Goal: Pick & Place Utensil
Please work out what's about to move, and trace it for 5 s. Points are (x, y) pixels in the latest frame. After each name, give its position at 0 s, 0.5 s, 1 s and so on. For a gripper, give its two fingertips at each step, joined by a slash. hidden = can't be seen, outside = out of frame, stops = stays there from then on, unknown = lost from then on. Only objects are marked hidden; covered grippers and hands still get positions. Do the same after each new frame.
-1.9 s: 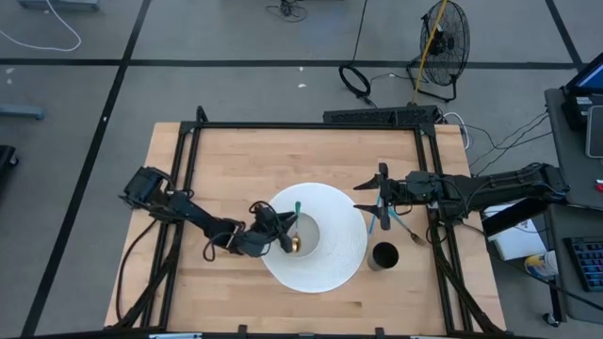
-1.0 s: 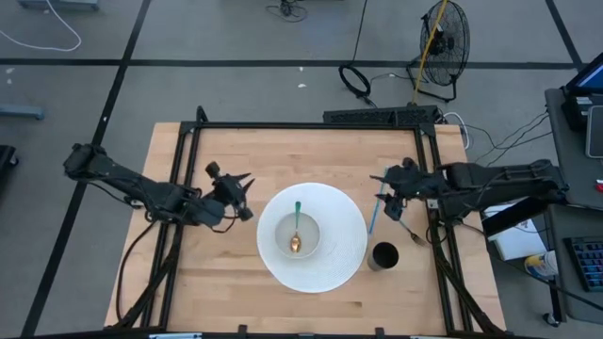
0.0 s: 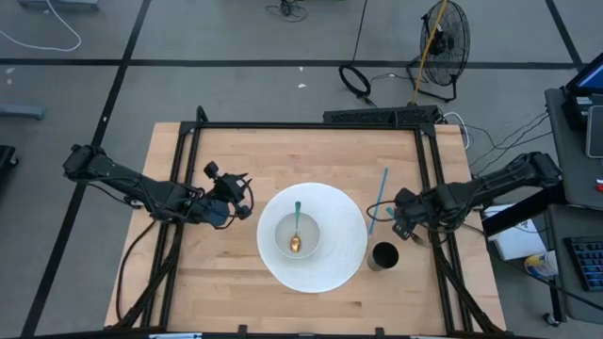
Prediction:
robot's right gripper: (401, 221)/(409, 211) (399, 228)/(406, 219) (402, 228)/(408, 218) (409, 233)/(413, 226) (407, 231)/(408, 230) (407, 231)/(407, 230) (406, 233)/(409, 230) (412, 232)/(412, 232) (408, 230)/(408, 230) (403, 228)/(403, 227) (401, 225)/(401, 225)

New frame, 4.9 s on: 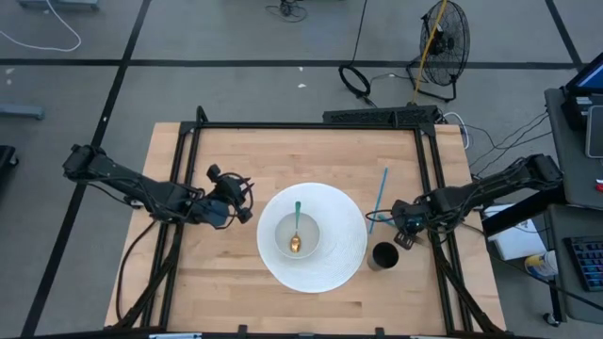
teal-handled fork: (401, 229) (397, 224) (390, 217) (379, 208) (367, 200) (353, 186) (332, 186) (315, 192) (309, 198) (303, 205) (298, 211)
robot's left gripper: (251, 178)/(255, 182) (249, 180)/(253, 184) (250, 180)/(253, 184) (251, 179)/(254, 184) (251, 179)/(254, 184) (251, 179)/(254, 184) (251, 180)/(255, 184) (252, 179)/(255, 184) (252, 180)/(256, 184) (258, 185)/(261, 189) (290, 204)/(291, 210)
robot's right gripper: (402, 225)/(402, 225) (399, 221)/(399, 221) (392, 217)/(392, 217) (380, 210)/(380, 210) (367, 199)/(367, 199) (352, 185)/(352, 185) (331, 185)/(331, 185) (313, 192)/(313, 192) (298, 202)/(298, 202) (297, 212)/(297, 212) (296, 211)/(296, 211)

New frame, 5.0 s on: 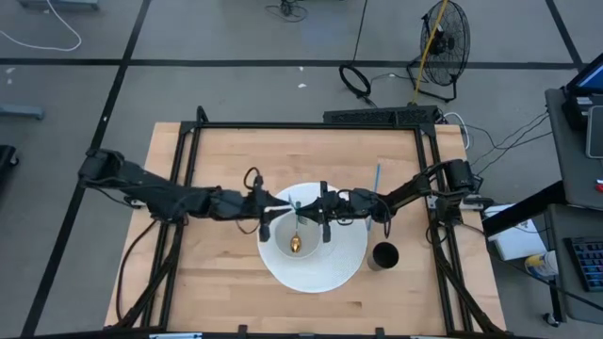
teal-handled fork: (298, 211) (298, 208) (297, 206) (297, 208) (297, 214) (295, 219) (295, 223) (297, 225) (299, 228) stops
robot's left gripper: (290, 204)/(291, 210) (296, 197)/(298, 203) (296, 196)/(296, 198) (297, 198)/(297, 198) (298, 205)/(298, 205) (296, 212)/(296, 212) (298, 219)/(298, 219) (302, 219)/(302, 220) (301, 216)/(301, 219) (301, 215)/(301, 218) (300, 209)/(300, 212)
robot's right gripper: (296, 211)/(296, 211) (296, 207)/(296, 207) (297, 205)/(297, 205) (297, 205)/(297, 204) (297, 217)/(296, 205) (307, 217)/(306, 201) (337, 200)/(337, 184) (355, 196)/(356, 180) (354, 197)/(355, 182) stops

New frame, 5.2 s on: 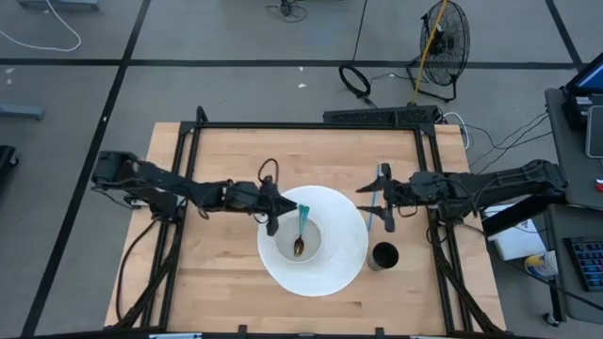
dark gray cup: (383, 256) (383, 256) (383, 256) (383, 256) (384, 255) (388, 253) (387, 254) (385, 253) (376, 247) (366, 240) (356, 235)
robot's left gripper: (297, 205)/(298, 208) (265, 185)/(266, 188) (257, 183)/(259, 186) stops
robot's right gripper: (357, 206)/(356, 192) (377, 231)/(374, 218) (383, 247)/(383, 234) (385, 247)/(387, 235) (388, 245)/(390, 235) (389, 241)/(389, 239) (389, 240)/(389, 240) (389, 240)/(390, 239) (385, 231)/(385, 230) (375, 220)/(375, 220) (353, 217)/(353, 217)

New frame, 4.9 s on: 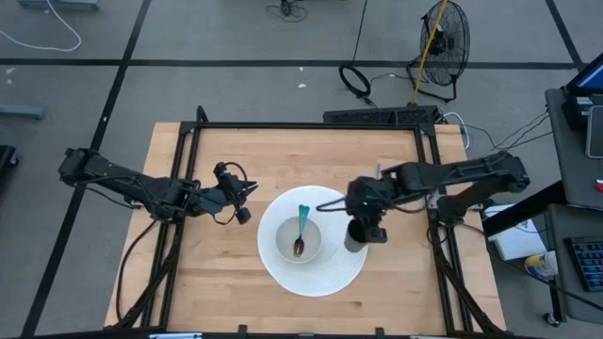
dark gray cup: (358, 235) (345, 231) stops
robot's right gripper: (355, 220)/(355, 220) (342, 215)/(342, 215) (335, 218)/(335, 217) (335, 217)/(335, 217) (336, 219)/(336, 219) (336, 219)/(335, 218) (335, 221)/(334, 215) (335, 221)/(333, 211) (343, 216)/(341, 206) (369, 182)/(373, 172) (371, 182)/(377, 176)

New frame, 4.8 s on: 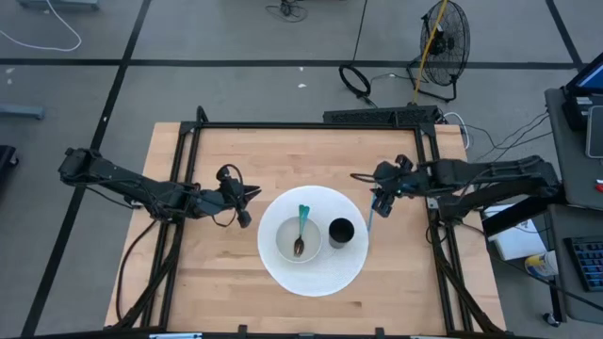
blue straw: (374, 198) (374, 198) (374, 198) (374, 198) (377, 198) (389, 200) (392, 200) (395, 201) (385, 192) (375, 184) (368, 181)
robot's right gripper: (371, 188)/(375, 180) (376, 168)/(385, 164) (373, 166)/(383, 163) (374, 170)/(384, 169) (376, 175)/(382, 174) (381, 178)/(381, 178) (381, 178)/(381, 178) (380, 176)/(380, 176) (374, 167)/(374, 167) (362, 163)/(362, 163) (359, 159)/(359, 159)

